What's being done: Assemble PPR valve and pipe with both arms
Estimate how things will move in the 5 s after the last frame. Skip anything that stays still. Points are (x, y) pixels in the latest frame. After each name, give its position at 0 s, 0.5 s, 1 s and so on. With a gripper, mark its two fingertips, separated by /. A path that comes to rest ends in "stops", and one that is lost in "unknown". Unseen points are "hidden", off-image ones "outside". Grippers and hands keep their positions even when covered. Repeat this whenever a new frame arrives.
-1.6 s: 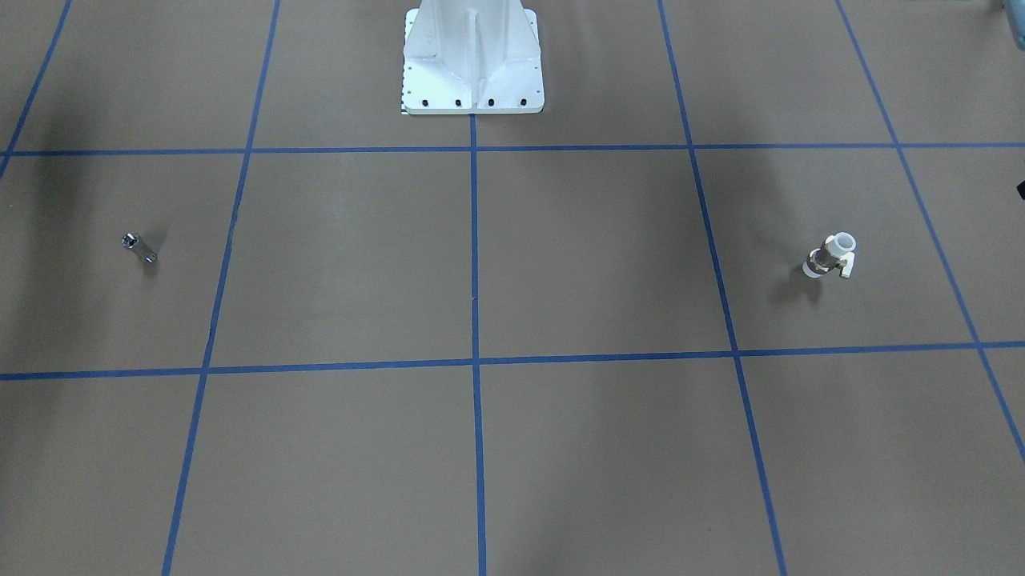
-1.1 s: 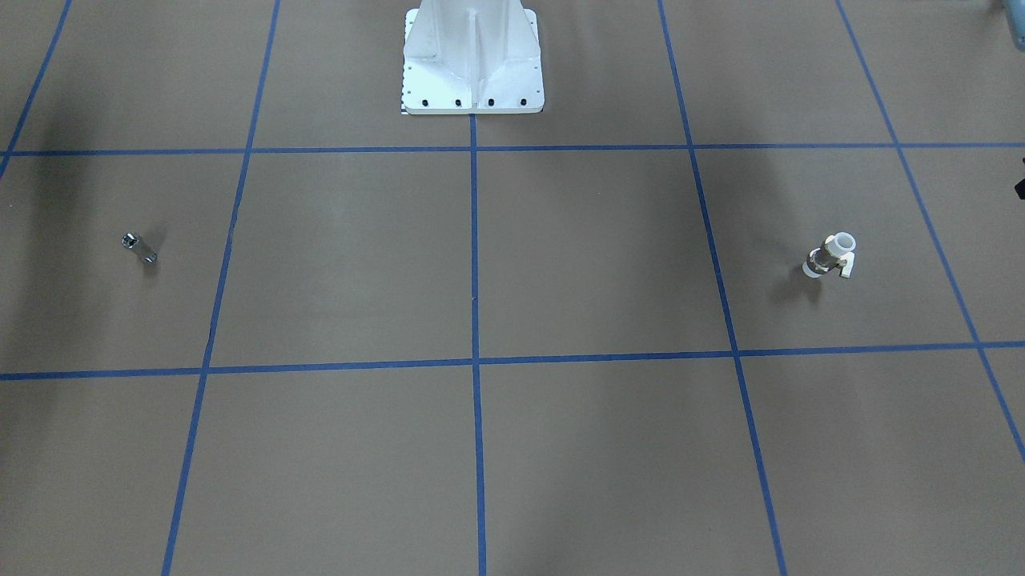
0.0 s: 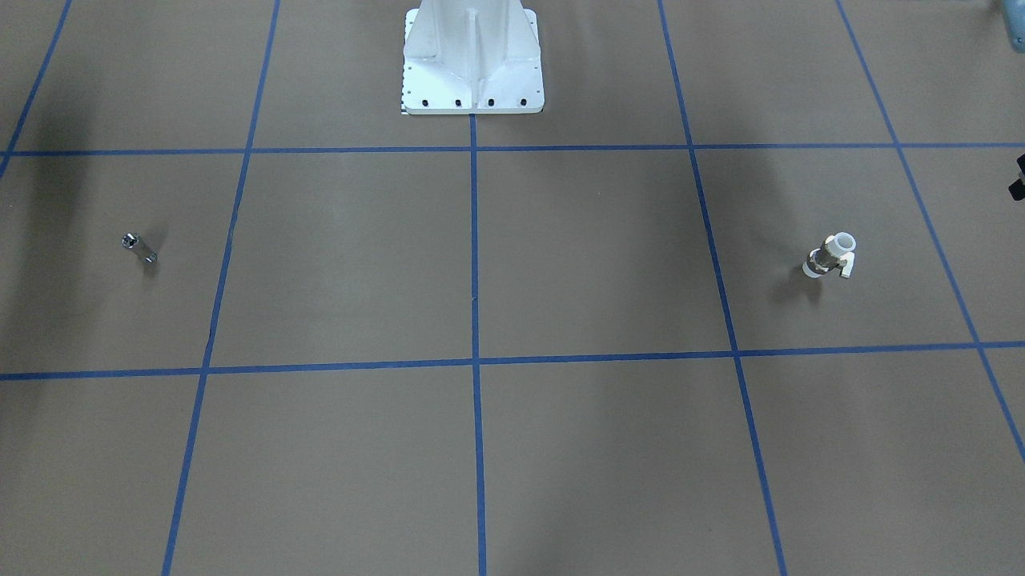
white PPR valve: (830, 256) (830, 256) (830, 256) (830, 256) (830, 256) (830, 256) (830, 256) (821, 254) (813, 253) (804, 251) (720, 274)
robot's left gripper: outside/(1006, 196) (1013, 207)/(948, 201) (944, 219)/(884, 213) (911, 226)/(854, 222) (886, 230)/(830, 225) (875, 244)/(819, 240) (869, 254)/(820, 249) (863, 252)/(821, 248) (850, 252)/(827, 250) (829, 246)/(808, 243) (748, 264)/(725, 263)

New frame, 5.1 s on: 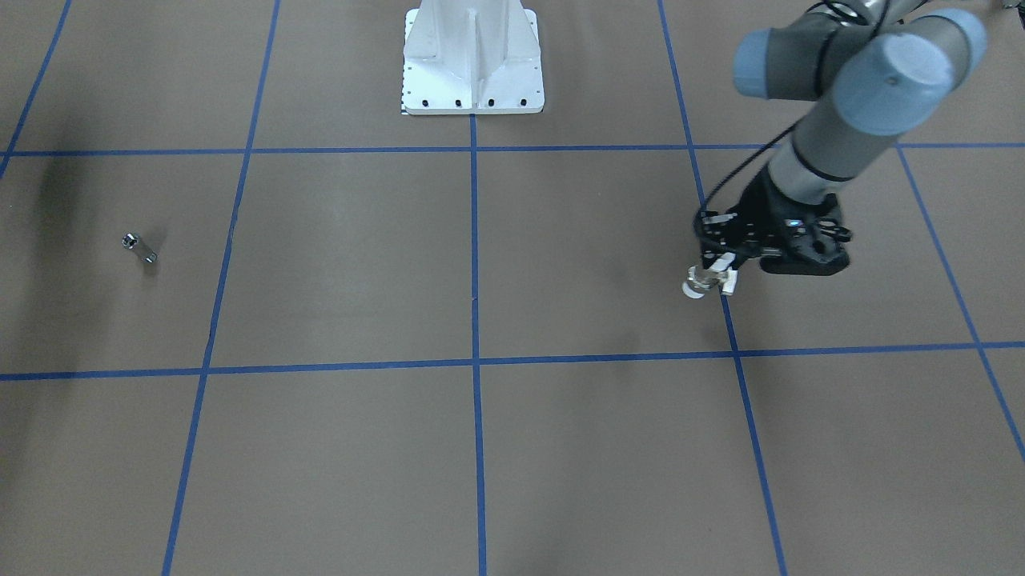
white PPR valve: (710, 277) (571, 300) (512, 310) (498, 311) (484, 313) stops
robot's left gripper: (727, 265)/(703, 264) (555, 288)/(530, 289) (503, 317)/(479, 318) (496, 313)/(472, 314) (489, 307)/(466, 307) (489, 306)/(465, 307) (499, 304)/(453, 306) (522, 293)/(467, 295) (626, 243)/(570, 236) (636, 237)/(580, 229) (637, 237)/(581, 230)
robot's right gripper: outside outside outside outside outside outside outside outside (97, 261)/(35, 275) (157, 228)/(98, 243) (166, 231)/(113, 246)

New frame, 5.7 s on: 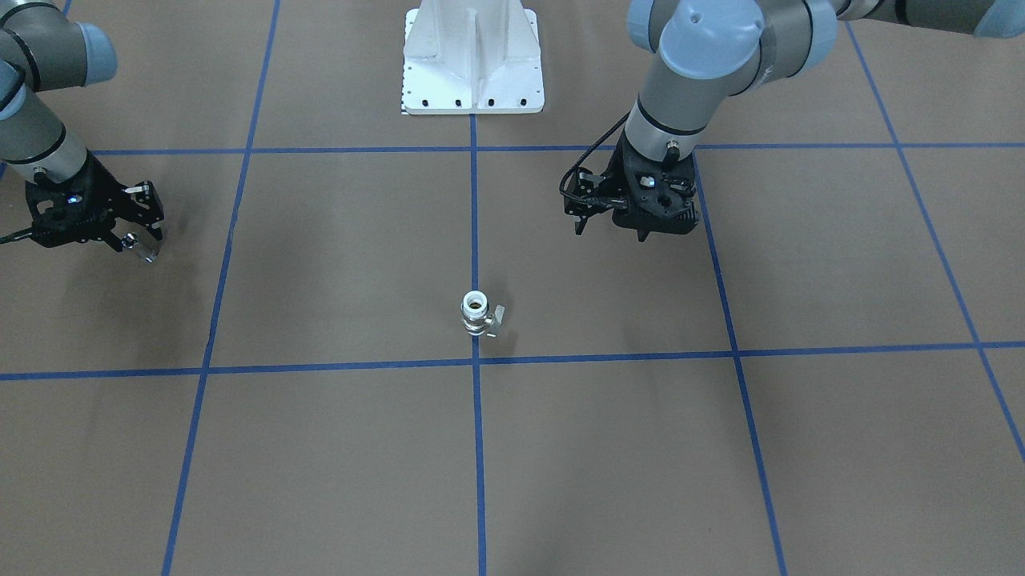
small metal pipe fitting: (139, 248) (139, 248) (203, 252) (303, 259) (403, 266) (446, 278) (472, 287) stops
robot's left gripper: (638, 238)/(581, 231) (638, 237)/(580, 231) (648, 233)/(591, 227) (714, 217)/(656, 207) (784, 218)/(723, 210) (798, 217)/(737, 210) stops
robot's right gripper: (159, 238)/(122, 248) (147, 243)/(130, 248) (161, 252)/(143, 257) (285, 263)/(266, 265) (426, 264)/(407, 263) (474, 285)/(455, 283) (485, 287)/(467, 284) stops

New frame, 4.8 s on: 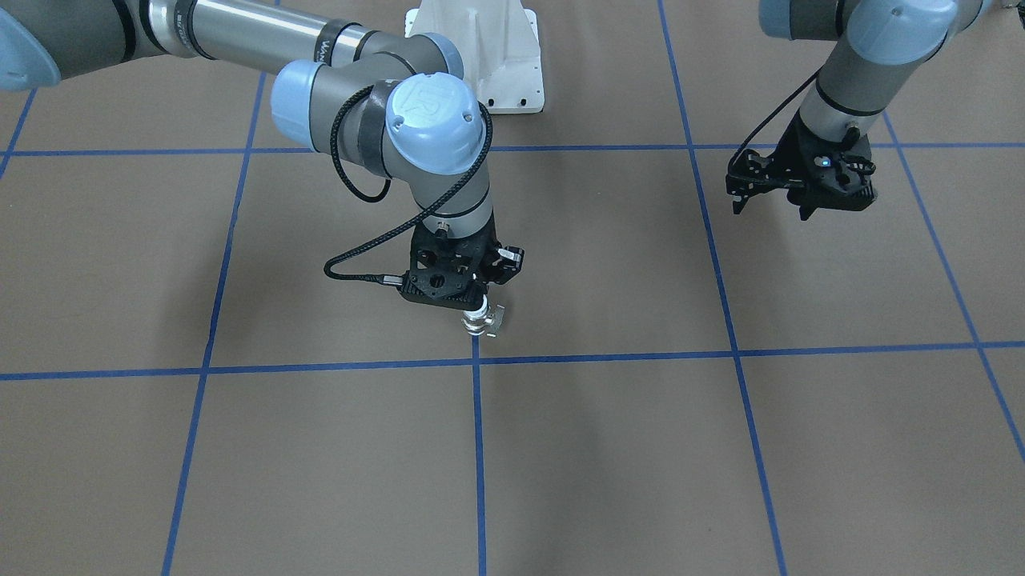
robot's right gripper: (483, 289)/(465, 286) (481, 291)/(463, 288) (480, 293)/(461, 290) (479, 293)/(460, 291) (480, 297)/(462, 294) (480, 298)/(462, 295) (484, 298)/(457, 295) (483, 298)/(457, 295) (486, 298)/(456, 294) (493, 298)/(452, 292) (449, 281)/(396, 275)

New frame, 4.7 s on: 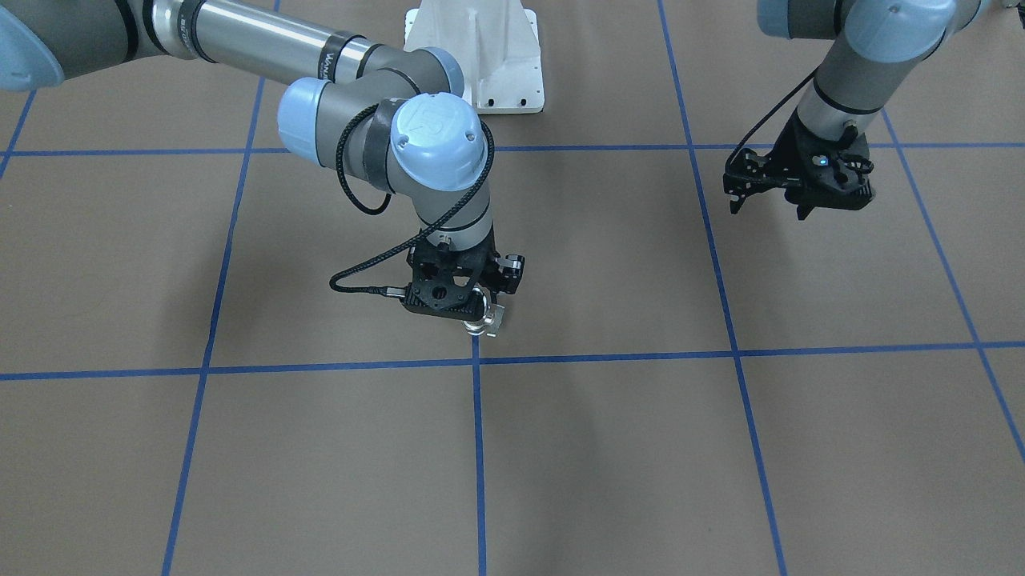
robot's left gripper: (797, 216)/(736, 210) (797, 215)/(735, 208) (810, 210)/(748, 203) (879, 193)/(814, 185) (973, 186)/(906, 174) (1004, 191)/(938, 179) outside/(966, 181) stops
robot's right gripper: (492, 296)/(450, 290) (416, 274)/(354, 269) (241, 293)/(173, 296) (60, 300)/outside outside outside stops

